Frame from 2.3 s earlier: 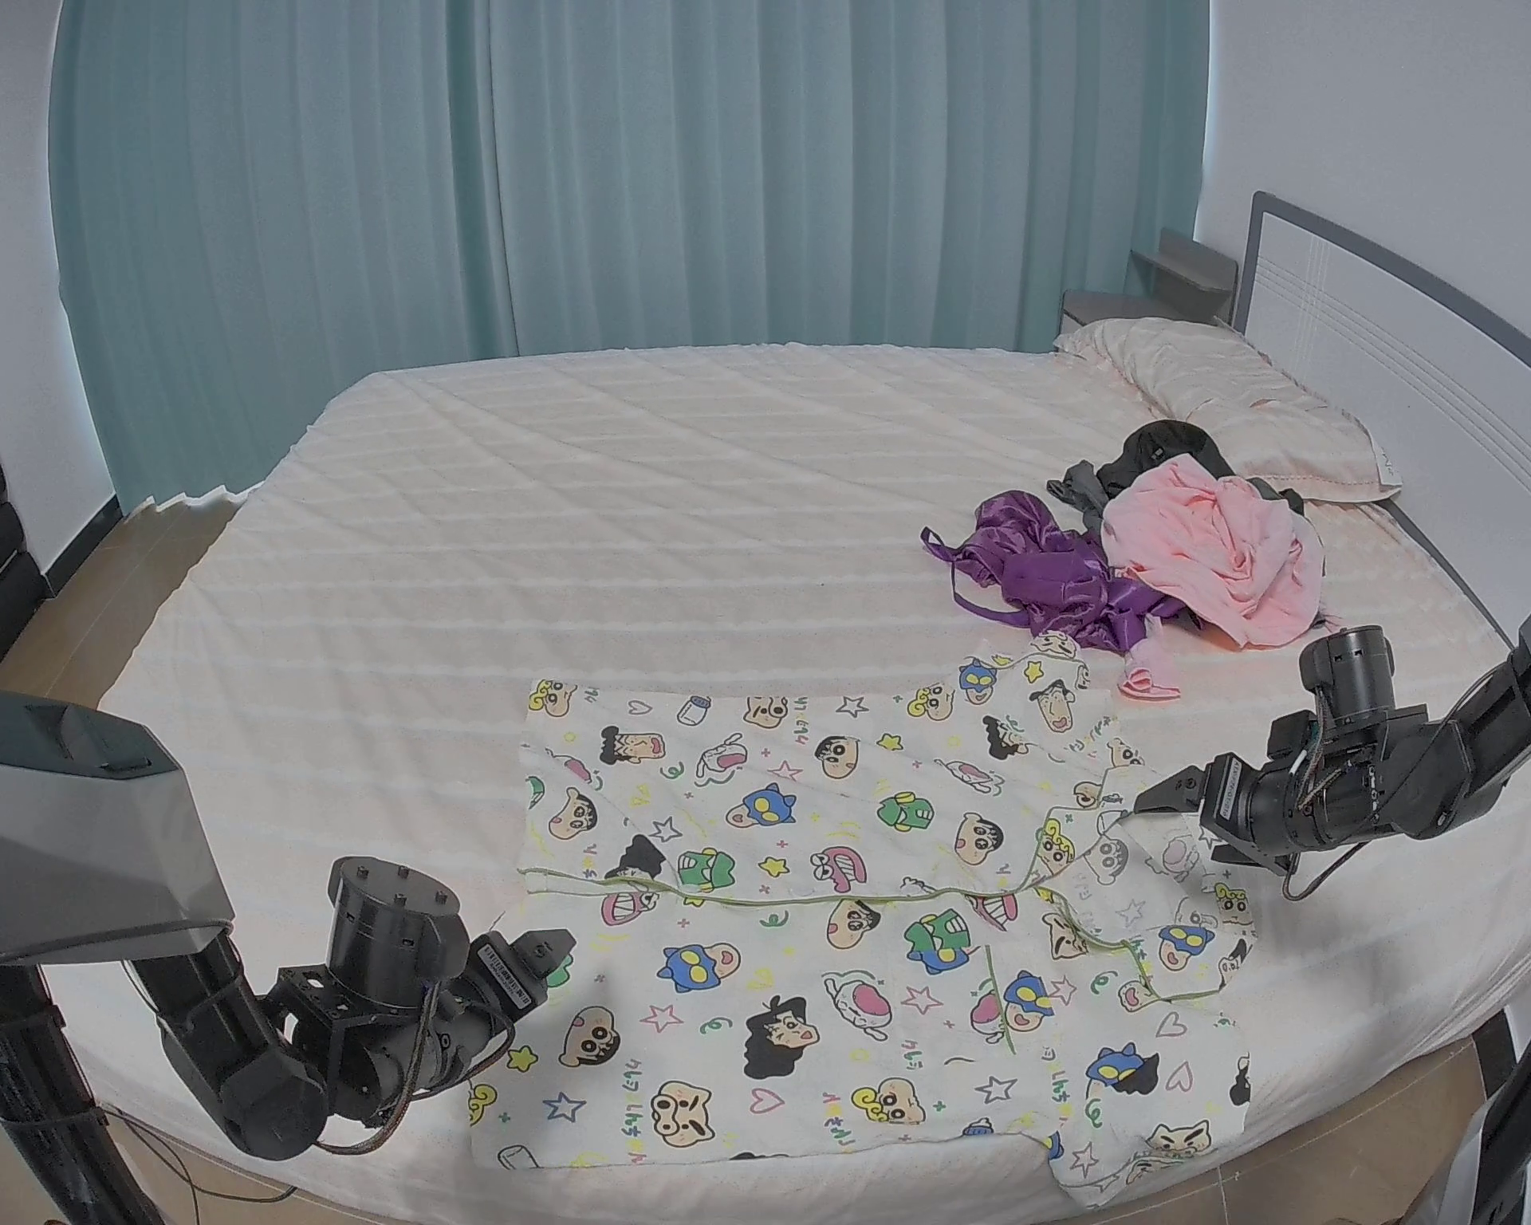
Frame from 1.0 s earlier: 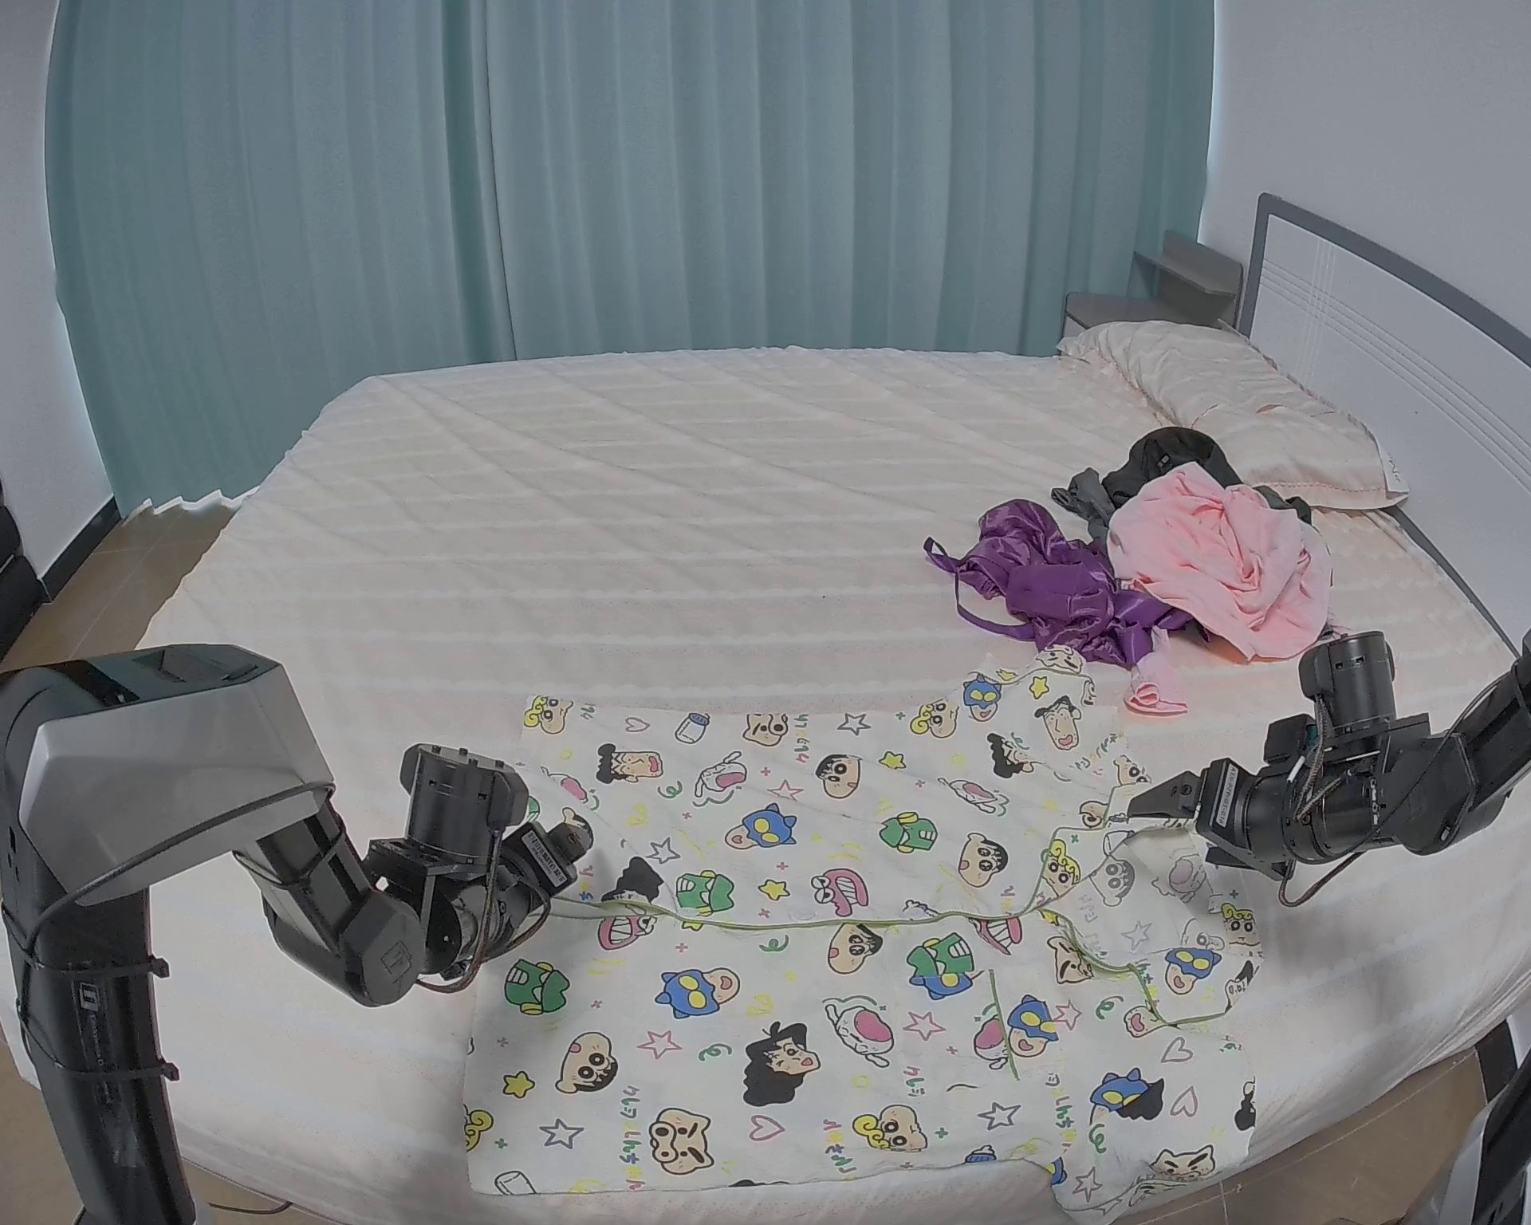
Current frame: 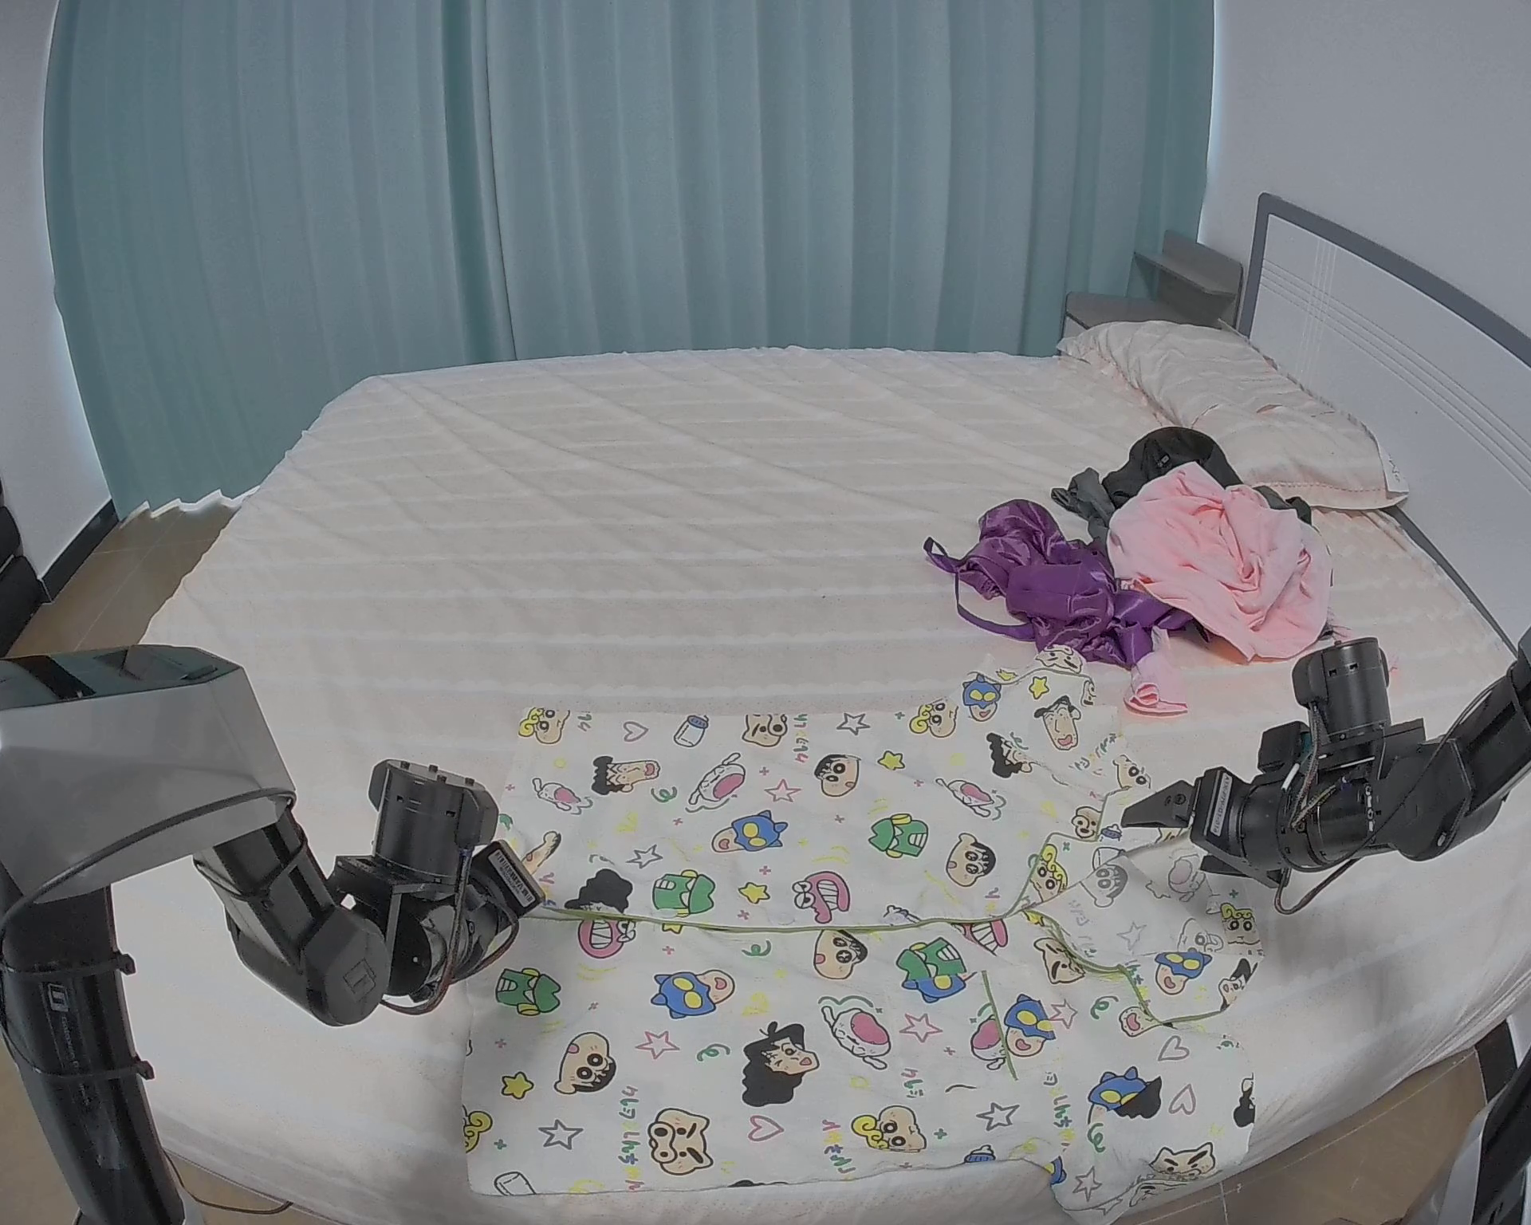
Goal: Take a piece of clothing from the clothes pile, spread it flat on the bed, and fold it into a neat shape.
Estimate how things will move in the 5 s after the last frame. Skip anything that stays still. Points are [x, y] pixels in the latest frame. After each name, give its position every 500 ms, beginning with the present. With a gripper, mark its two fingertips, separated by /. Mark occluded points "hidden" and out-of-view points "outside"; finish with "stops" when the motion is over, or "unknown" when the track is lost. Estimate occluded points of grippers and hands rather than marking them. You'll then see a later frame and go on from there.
white cartoon print pajama shirt: [844, 955] [844, 955] [844, 955] [827, 958] [805, 965] [801, 967] [801, 967] [804, 967] [807, 967] [809, 967] [809, 940]
robot's left gripper: [499, 892]/[503, 889] [447, 929]/[531, 872] [428, 922]/[510, 846] [444, 930]/[522, 846] [447, 935]/[526, 852] [445, 941]/[524, 857] [444, 944]/[522, 861] [444, 944]/[521, 860] [442, 942]/[520, 857] [442, 942]/[519, 858] [441, 956]/[516, 869]
robot's right gripper: [1126, 820]/[1203, 862] [1128, 812]/[1204, 856] [1122, 684]/[1191, 745] [1110, 709]/[1176, 771] [1098, 715]/[1164, 776] [1054, 636]/[1119, 696] [1024, 660]/[1088, 715] [1056, 718]/[1058, 721] [1074, 730]/[1078, 733] [1079, 710]/[1148, 761] [1138, 769]/[1216, 809]

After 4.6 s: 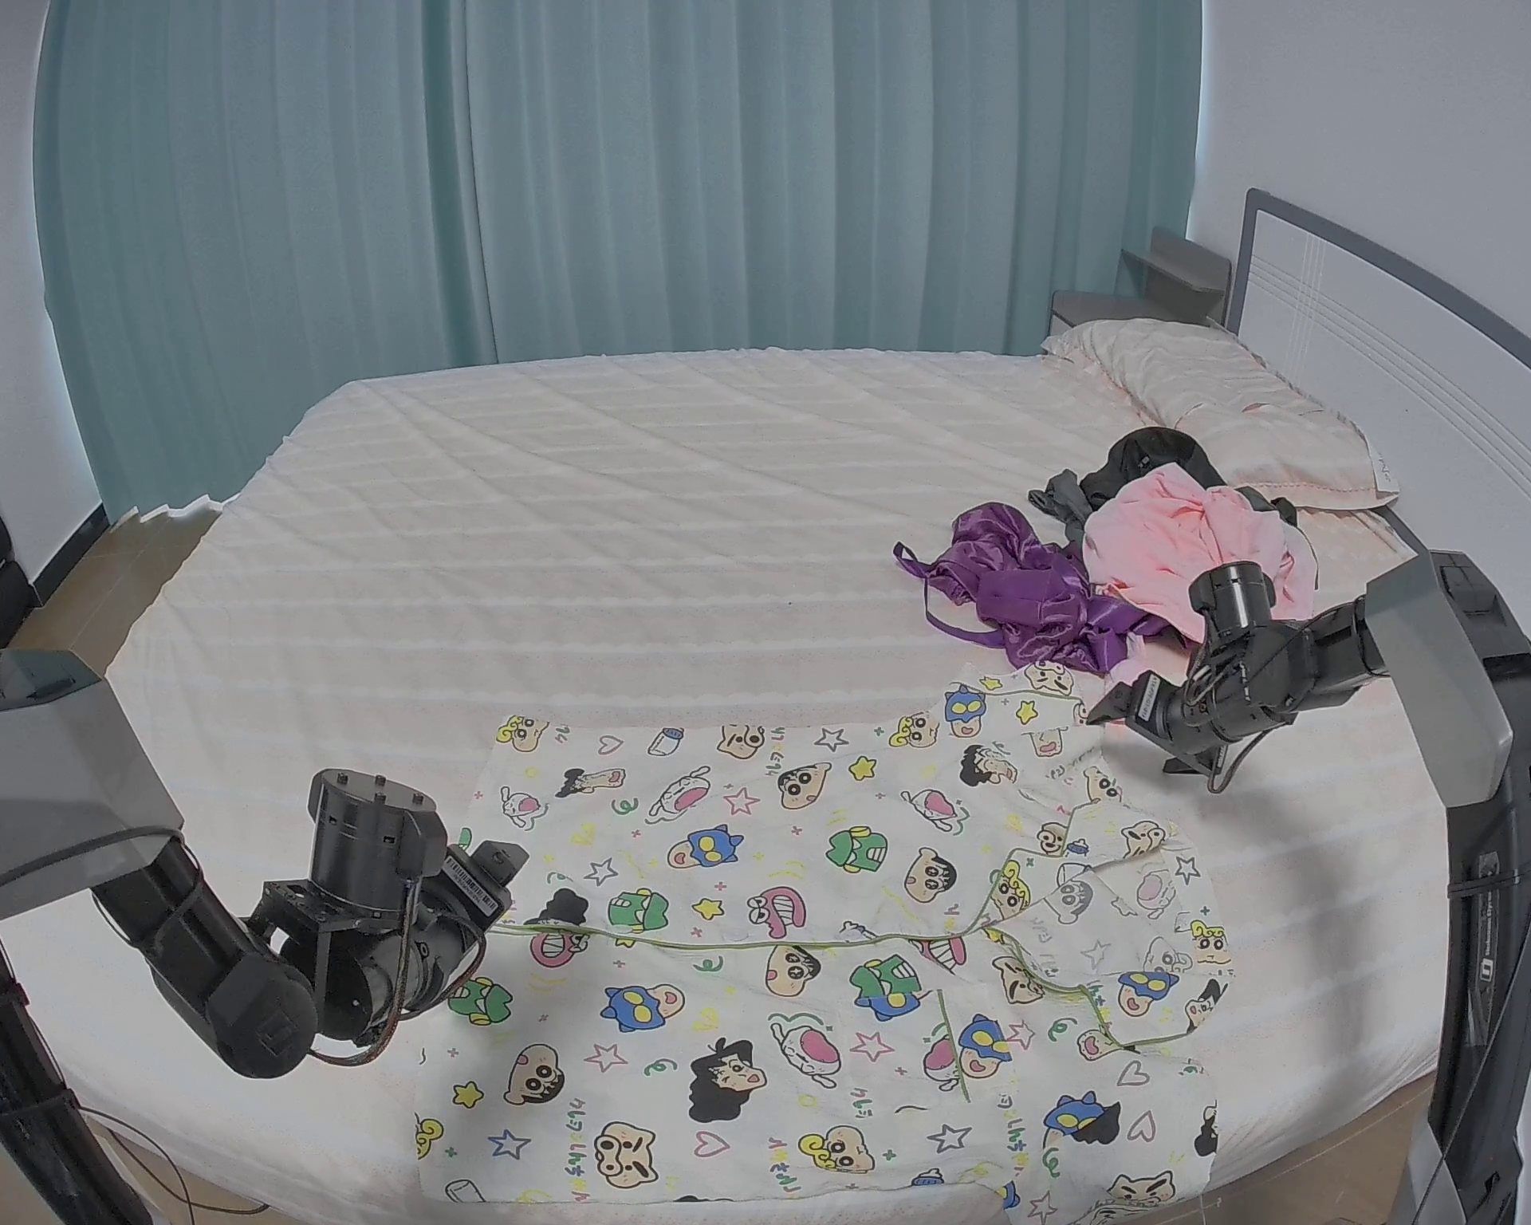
white cartoon print pajama shirt: [809, 967] [809, 933] [811, 893] [814, 852] [816, 828] [816, 826] [816, 819] [816, 816] [820, 806] [826, 789] [828, 787]
robot's left gripper: [442, 943]/[519, 858] [442, 962]/[518, 875] [456, 1024]/[547, 950] [472, 1061]/[567, 997] [466, 1035]/[549, 965] [493, 999]/[497, 995] [483, 938]/[486, 934] [473, 934]/[476, 930] [473, 904]/[475, 900] [468, 872]/[471, 868] [471, 890]/[474, 886]
robot's right gripper: [1095, 722]/[1167, 766] [1145, 780]/[1224, 820] [1156, 828]/[1229, 882] [1139, 894]/[1207, 945] [1137, 909]/[1204, 960] [1139, 921]/[1206, 971] [1129, 948]/[1199, 991] [1091, 962]/[1151, 973] [1122, 907]/[1125, 908] [1112, 844]/[1155, 860] [1154, 860]/[1210, 875]

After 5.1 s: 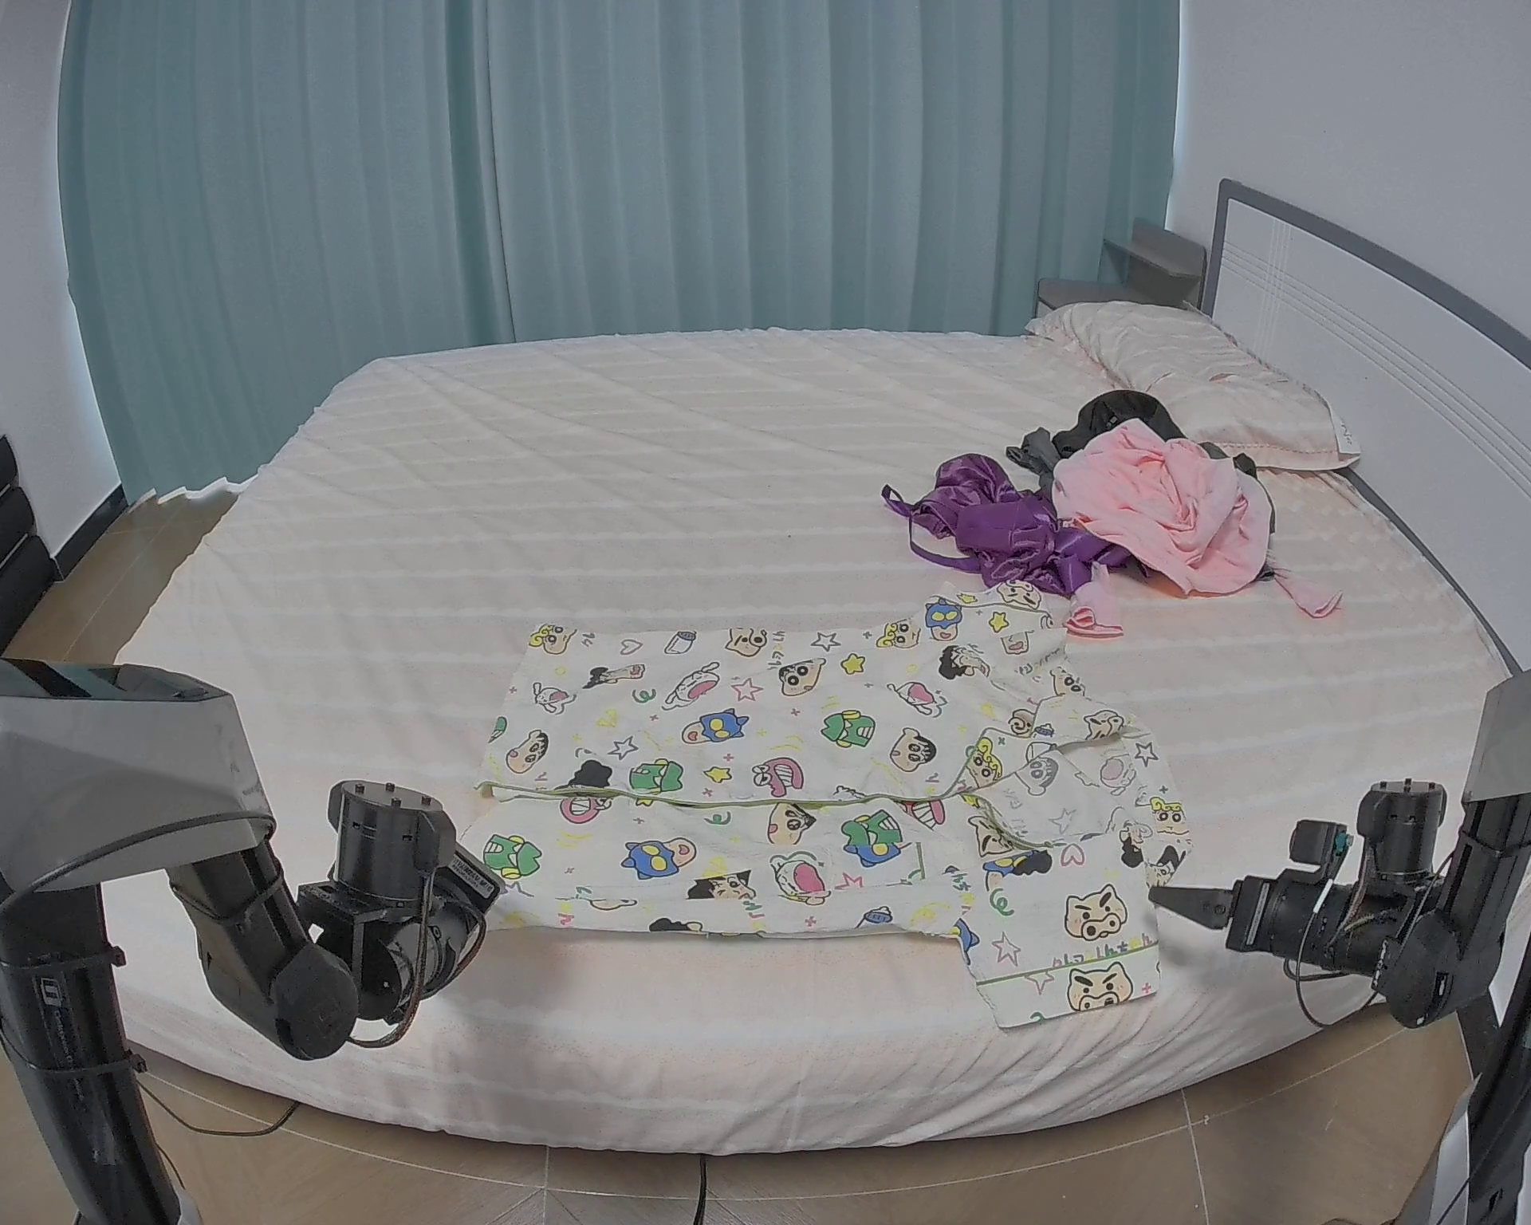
white cartoon print pajama shirt: [828, 787] [828, 790] [828, 790] [827, 799] [822, 816] [817, 839] [813, 860] [811, 879] [812, 890] [816, 881] [819, 857]
robot's left gripper: [471, 893]/[474, 889] [476, 897]/[479, 893] [478, 898]/[481, 894] [477, 901]/[480, 897] [460, 929]/[463, 926] [440, 990]/[445, 987] [436, 1034]/[441, 1032] [440, 1069]/[446, 1067] [450, 1085]/[456, 1084] [461, 1044]/[467, 1043] [449, 966]/[454, 964]
robot's right gripper: [1154, 888]/[1213, 894] [1096, 970]/[1160, 957] [1122, 976]/[1130, 975] [1133, 974]/[1136, 973] [1149, 1029]/[1152, 1028] [1172, 1072]/[1176, 1071] [1189, 1117]/[1193, 1116] [1198, 1136]/[1202, 1134] [1203, 1156]/[1207, 1154] [1202, 1106]/[1205, 1104] [1206, 1000]/[1210, 1000]

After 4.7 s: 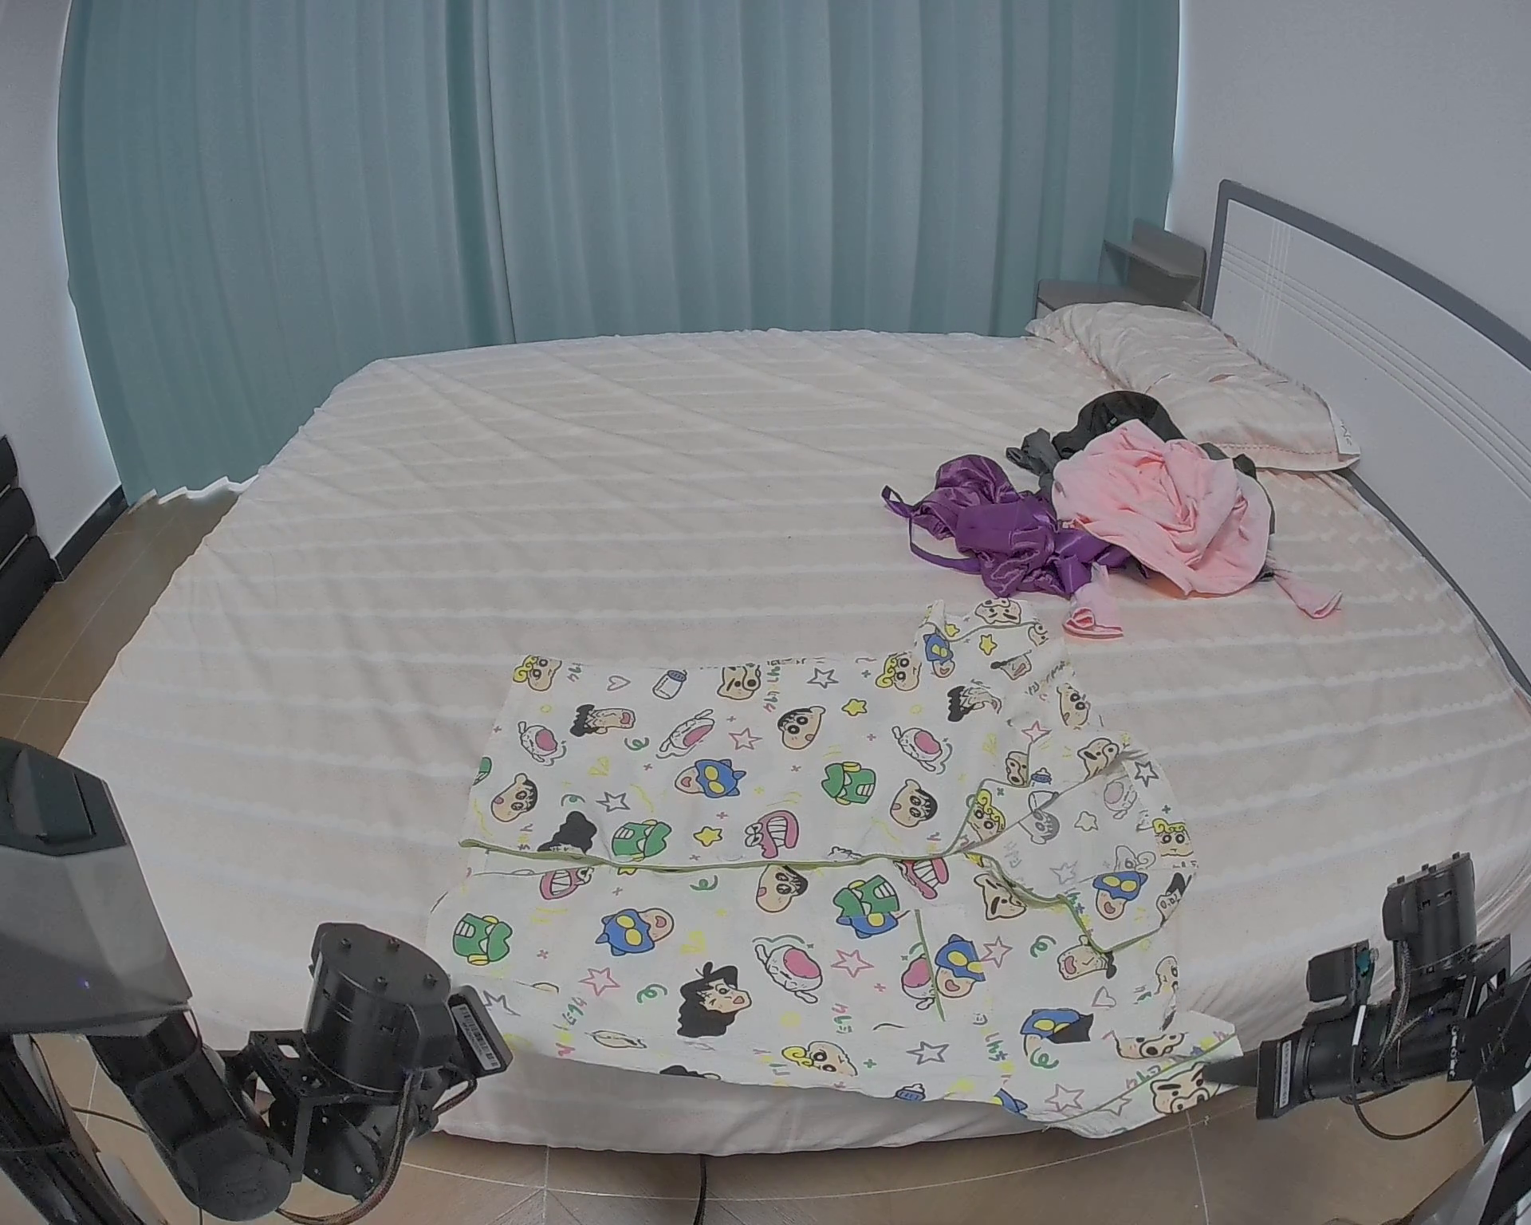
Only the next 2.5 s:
white cartoon print pajama shirt: [818, 873] [820, 847] [822, 820] [823, 803] stops
robot's left gripper: [453, 1000]/[458, 999] [443, 928]/[448, 926] [464, 863]/[469, 861] [495, 827]/[499, 824] [485, 837]/[531, 798] [423, 856]/[501, 779]
robot's right gripper: [1207, 1073]/[1210, 1071] [1199, 946]/[1203, 946] [1174, 858]/[1178, 860] [1135, 798]/[1139, 801] [1111, 757]/[1165, 809] [1092, 725]/[1141, 808]

